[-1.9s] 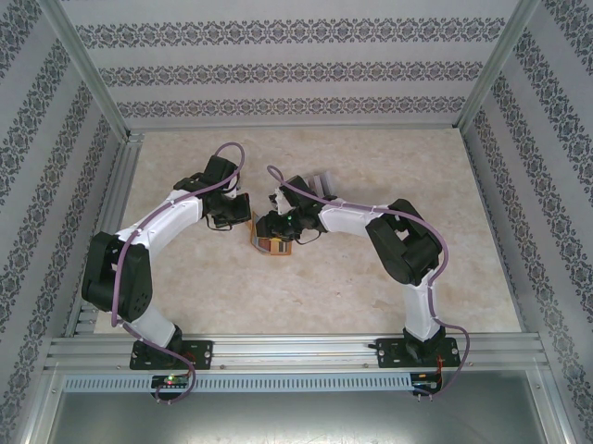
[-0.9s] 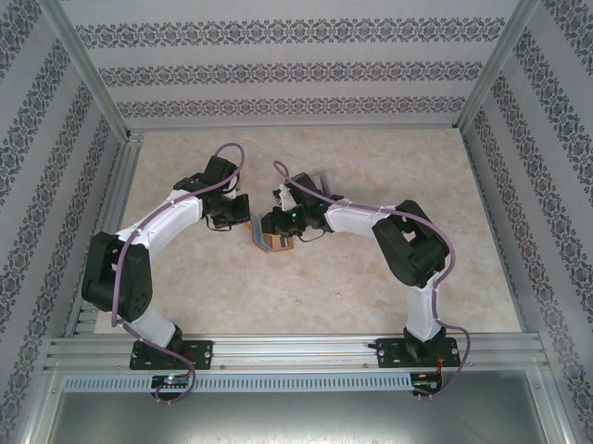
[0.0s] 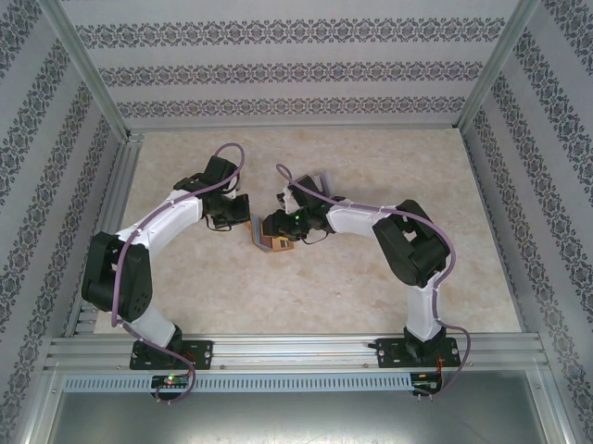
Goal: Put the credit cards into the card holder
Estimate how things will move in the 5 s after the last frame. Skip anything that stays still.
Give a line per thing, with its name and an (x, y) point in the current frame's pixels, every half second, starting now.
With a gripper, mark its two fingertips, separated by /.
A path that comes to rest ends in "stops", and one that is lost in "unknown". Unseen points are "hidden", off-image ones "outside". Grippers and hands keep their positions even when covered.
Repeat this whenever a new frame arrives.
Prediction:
robot's left gripper: (247, 219)/(247, 219) (247, 219)/(247, 219) (247, 219)/(247, 219) (247, 219)/(247, 219) (247, 219)/(247, 219) (246, 219)/(246, 219) (237, 225)/(237, 225) stops

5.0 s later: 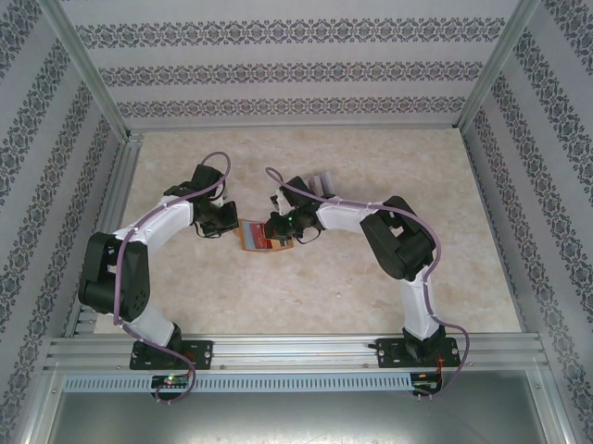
robot's left gripper: (235, 227)/(235, 227) (236, 226)/(236, 226) (247, 217)/(247, 217) (242, 216)/(242, 216) (239, 218)/(239, 218) (249, 215)/(249, 215) (250, 216)/(250, 216) (232, 232)/(234, 231) (223, 225)/(232, 222) (226, 211)/(236, 207) (229, 211)/(238, 207)
robot's right gripper: (266, 236)/(267, 236) (267, 237)/(268, 237) (258, 237)/(259, 237) (262, 236)/(266, 237) (261, 230)/(268, 231) (258, 227)/(266, 228) (258, 229)/(267, 231) (257, 229)/(266, 231) (259, 233)/(267, 235) (263, 233)/(275, 236) (264, 232)/(276, 235)

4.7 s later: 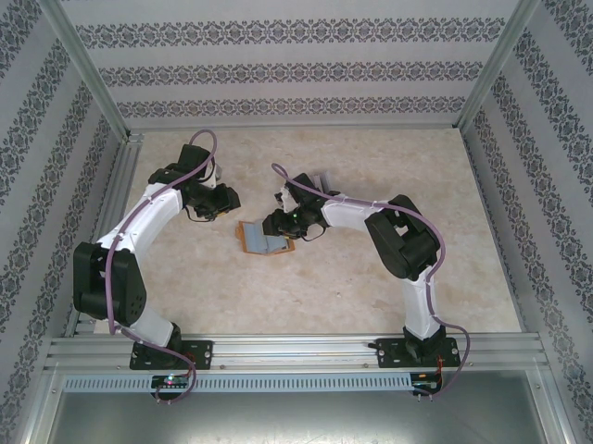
orange card holder: (266, 238) (266, 238) (266, 238) (266, 238) (265, 238) (265, 240) (264, 241) (254, 244) stops
robot's left gripper: (228, 211)/(237, 207) (229, 210)/(239, 206) (230, 210)/(239, 206) (231, 213)/(240, 209) (239, 217)/(248, 213) (243, 235)/(246, 234) (242, 239)/(243, 239) (243, 242)/(243, 242) (238, 242)/(243, 240) (228, 240)/(232, 239) (227, 254)/(228, 254)
robot's right gripper: (265, 233)/(275, 235) (264, 229)/(275, 232) (268, 225)/(275, 227) (273, 228)/(277, 229) (272, 234)/(281, 234) (274, 227)/(287, 227) (274, 236)/(286, 236) (264, 238)/(276, 238) stops

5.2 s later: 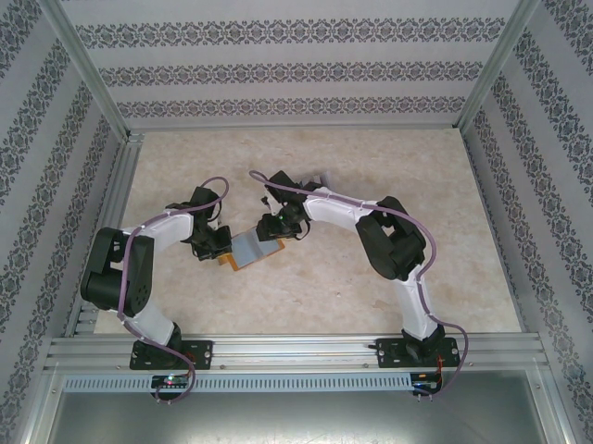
robot's right gripper: (263, 239)/(275, 238) (260, 242)/(273, 238) (252, 248)/(264, 244) (233, 253)/(245, 252) (248, 230)/(260, 229) (260, 240)/(273, 240) (245, 244)/(257, 243) (235, 240)/(246, 241) (265, 226)/(277, 228) (257, 237)/(270, 238) (240, 243)/(252, 244)

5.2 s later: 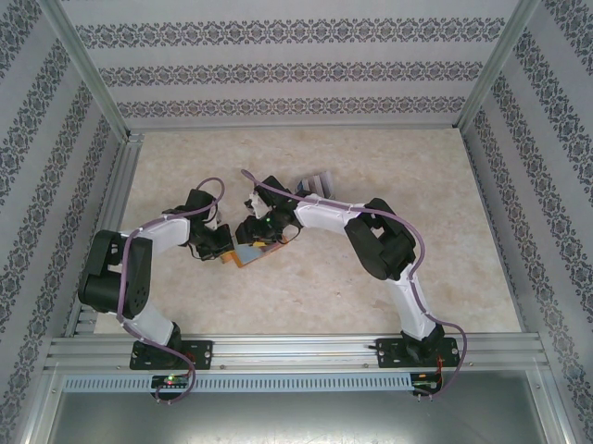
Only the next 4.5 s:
orange card holder: (256, 243) (257, 241) (249, 241) (249, 241) (249, 241) (249, 242) (248, 243) (246, 244) (242, 252) (242, 252)
red credit card: (268, 238) hidden hidden hidden hidden (258, 233) hidden hidden (256, 248) (256, 248)
robot's left gripper: (232, 251)/(232, 251) (231, 250)/(231, 250) (213, 245)/(218, 240) (224, 222)/(228, 217) (240, 222)/(242, 219) (240, 231)/(241, 229) (240, 231)/(241, 230) (240, 231)/(241, 230) (236, 230)/(242, 225) (228, 226)/(235, 219)
robot's right gripper: (239, 244)/(250, 245) (233, 245)/(243, 248) (232, 248)/(242, 251) (232, 248)/(242, 251) (233, 249)/(243, 251) (233, 239)/(246, 242) (246, 225)/(259, 228) (235, 247)/(247, 248) (226, 254)/(238, 255) (216, 249)/(228, 249)

